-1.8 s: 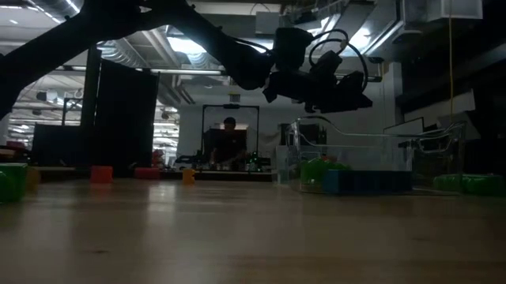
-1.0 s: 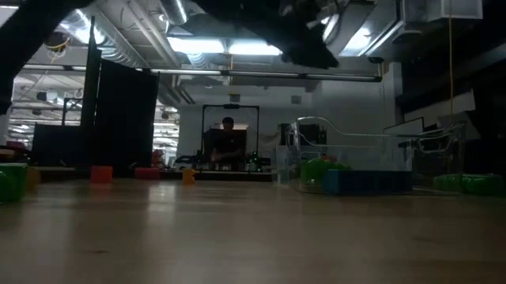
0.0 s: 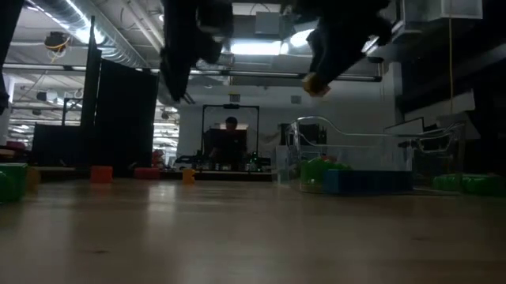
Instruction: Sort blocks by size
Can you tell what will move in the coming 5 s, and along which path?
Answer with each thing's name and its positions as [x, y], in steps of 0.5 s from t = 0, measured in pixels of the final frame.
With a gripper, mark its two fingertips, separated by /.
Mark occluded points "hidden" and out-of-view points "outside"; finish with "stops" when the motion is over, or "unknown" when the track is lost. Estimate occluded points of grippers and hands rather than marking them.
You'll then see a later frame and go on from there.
small yellow block: [315, 85] [334, 103] [353, 121] [349, 136] hidden hidden hidden hidden hidden hidden hidden
small orange block: [188, 176] [188, 176] [188, 176] [188, 176] [188, 176] [190, 176] [221, 165] [269, 119] [300, 112] [326, 116] [352, 121]
robot's left gripper: [177, 103]/[180, 99] [191, 135]/[204, 134] [193, 151]/[208, 148] [182, 163]/[199, 161] [185, 170]/[202, 168] [190, 179]/[203, 178] [216, 173]/[222, 171] [273, 124]/[276, 118] [312, 93]/[316, 87] [349, 104]/[354, 100] [353, 117]/[359, 114]
robot's right gripper: [313, 91]/[309, 89] [335, 115]/[333, 110] [352, 125]/[352, 122] [351, 128]/[352, 124] [348, 128]/[350, 123] [362, 129]/[363, 125] [371, 123]/[369, 119] [379, 111]/[378, 108] [379, 112]/[379, 109] [390, 111]/[393, 108] [397, 111]/[400, 107]

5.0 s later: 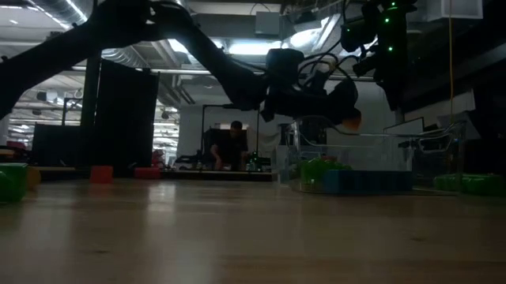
red block: [147, 173] [147, 173] [147, 173] [147, 173] [147, 173] [147, 173] [157, 170] [205, 151] [266, 126] [296, 117] [285, 167]
robot's left gripper: [353, 117]/[359, 114] [347, 121]/[359, 114] [273, 111]/[280, 109] [193, 124]/[195, 124] [152, 153]/[153, 155] [145, 170]/[145, 174] [142, 177]/[143, 179] [198, 158]/[201, 154] [283, 117]/[285, 114] [296, 124]/[300, 124] [293, 121]/[301, 121]
robot's right gripper: [397, 111]/[400, 107] [397, 111]/[401, 108] [397, 110]/[402, 109] [395, 110]/[400, 109] [394, 110]/[400, 110] [385, 110]/[392, 110] [398, 107]/[405, 110] [403, 107]/[410, 110] [398, 107]/[407, 110] [408, 107]/[420, 106] [420, 104]/[427, 101]

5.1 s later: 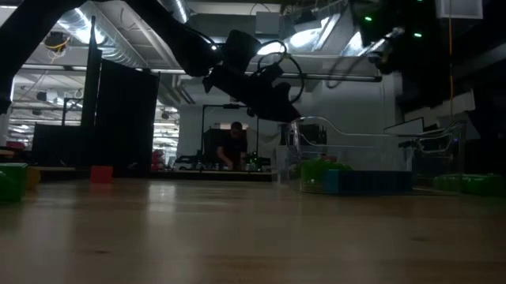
robot's right gripper: [438, 109]/[445, 105] [455, 140]/[476, 136] [445, 143]/[471, 138] [458, 149]/[462, 144] [492, 147]/[487, 146] [478, 147]/[476, 140] [466, 150]/[466, 147] [480, 158]/[480, 157] [466, 146]/[466, 146] [488, 148]/[488, 148] [488, 146]/[488, 146]

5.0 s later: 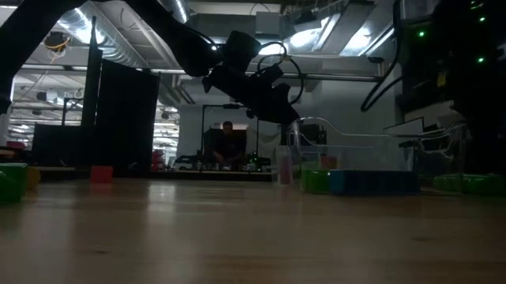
large clear plastic bin: [377, 159] [377, 159] [377, 159] [376, 160] [374, 160] [371, 160] [365, 160] [359, 159] stops
long blue block: [374, 182] [374, 182] [374, 182] [373, 182] [372, 182] [368, 182] [362, 182] [355, 182] stops
green block: [325, 181] [325, 181] [324, 181] [323, 181] [322, 181] [317, 181] [311, 181] [305, 181] stops
robot's right gripper: [488, 146]/[488, 146] [489, 153]/[489, 153] [483, 155]/[483, 155] [488, 163]/[488, 163] [494, 172]/[494, 172] [494, 173]/[494, 173] [468, 169]/[468, 169] [475, 156]/[475, 156] [477, 159]/[477, 159] [487, 135]/[487, 135] [488, 148]/[488, 148]

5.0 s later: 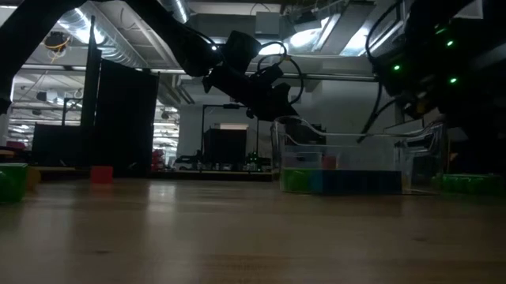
green block: [305, 181] [302, 181] [299, 181] [299, 181] [299, 181] [298, 181] [296, 181] stops
long green block: [471, 185] [471, 185] [471, 185] [473, 185] [482, 186] [484, 186] [490, 187] [495, 187] [498, 187] stops
robot's left gripper: [292, 123]/[301, 122] [292, 123]/[301, 122] [292, 123]/[301, 122] [292, 123]/[301, 122] [292, 123]/[301, 122] [292, 123]/[301, 122] [292, 123]/[301, 122] [292, 123]/[301, 122] [292, 123]/[301, 122] [293, 99]/[302, 97] [279, 94]/[286, 90]
robot's right gripper: [488, 148]/[488, 148] [465, 160]/[465, 160] [446, 166]/[446, 166] [452, 176]/[452, 176] [476, 173]/[476, 173] [462, 170]/[462, 170] [472, 190]/[472, 190] [485, 188]/[485, 188] [502, 178]/[503, 178] [452, 159]/[452, 159] [429, 170]/[430, 170]

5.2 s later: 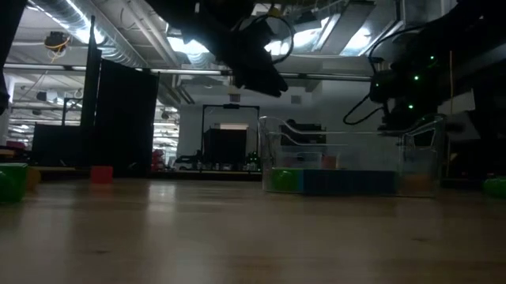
robot's left gripper: [281, 95]/[286, 91] [289, 88]/[294, 82] [306, 77]/[308, 68] [331, 65]/[338, 55] [288, 54]/[292, 48] [277, 61]/[280, 56] [277, 61]/[280, 56] [276, 62]/[281, 56] [275, 63]/[281, 56] [276, 60]/[281, 52] [277, 59]/[282, 51]
robot's right gripper: [422, 169]/[422, 169] [385, 162]/[386, 162] [375, 123]/[375, 123] [395, 81]/[395, 81] [434, 61]/[435, 65] [470, 71]/[468, 79] [491, 109]/[491, 109] outside outside outside outside

